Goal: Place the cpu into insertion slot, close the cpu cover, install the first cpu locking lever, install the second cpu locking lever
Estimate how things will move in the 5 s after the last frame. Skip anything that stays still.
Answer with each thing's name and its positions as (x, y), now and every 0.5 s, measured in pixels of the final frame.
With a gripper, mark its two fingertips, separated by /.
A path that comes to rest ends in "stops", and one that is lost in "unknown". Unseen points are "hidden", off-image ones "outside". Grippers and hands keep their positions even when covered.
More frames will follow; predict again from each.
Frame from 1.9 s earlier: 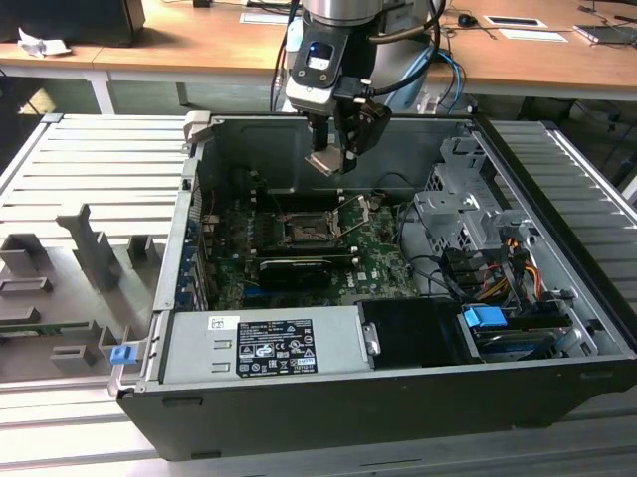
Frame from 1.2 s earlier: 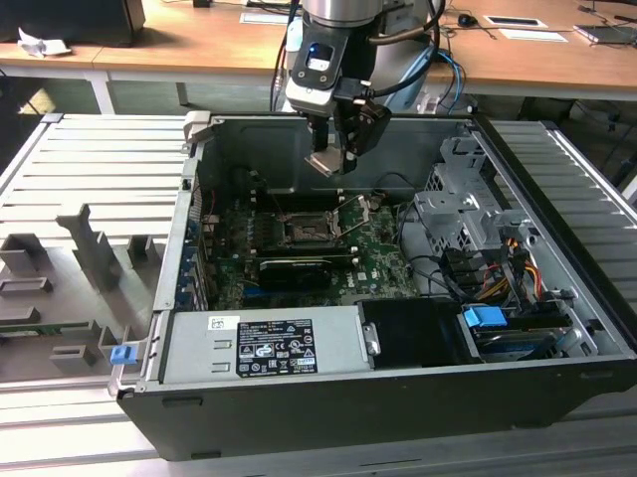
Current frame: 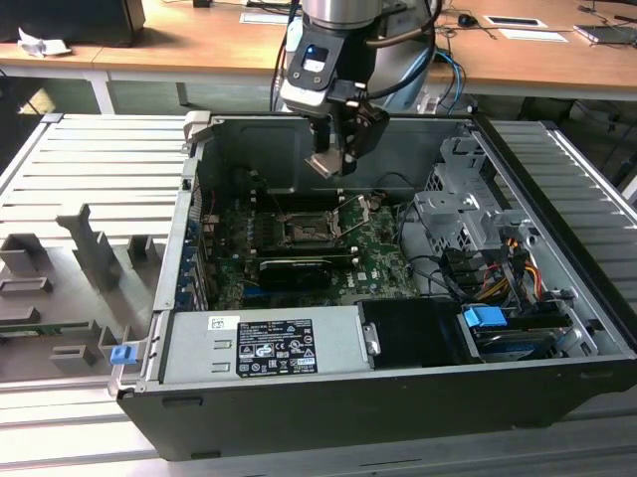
square silver CPU: (326, 163) (326, 164) (326, 165) (326, 167) (326, 169) (326, 170) (326, 172) (325, 175) (325, 178) (324, 181) (323, 185)
gripper: (344, 178)/(322, 159) (344, 180)/(323, 160) (344, 181)/(323, 162) (344, 183)/(323, 164) (343, 186)/(325, 165) (342, 187)/(325, 167) (342, 189)/(326, 168) (341, 192)/(328, 171) (339, 197)/(328, 175) (338, 200)/(327, 178) (338, 203)/(327, 181)

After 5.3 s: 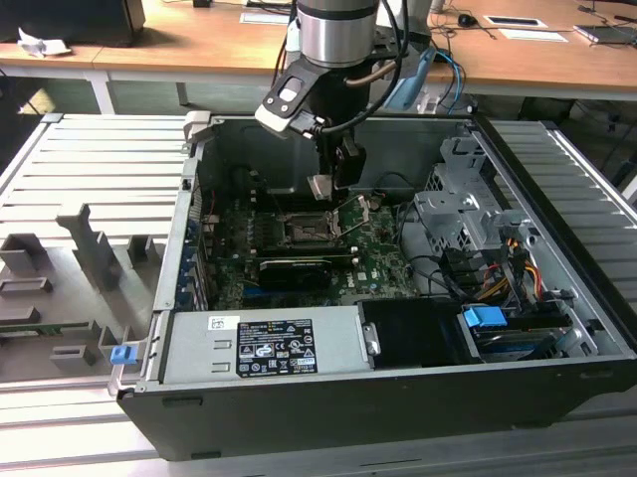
square silver CPU: (323, 186) (323, 188) (323, 192) (322, 194) (322, 195) (322, 197) (321, 199) (321, 201) (320, 203) stops
gripper: (337, 204)/(327, 182) (337, 206)/(326, 184) (337, 209)/(326, 187) (336, 211)/(326, 189) (336, 213)/(326, 191) (336, 215)/(325, 193) (336, 217)/(325, 195) (335, 220)/(325, 198) (335, 222)/(325, 200) stops

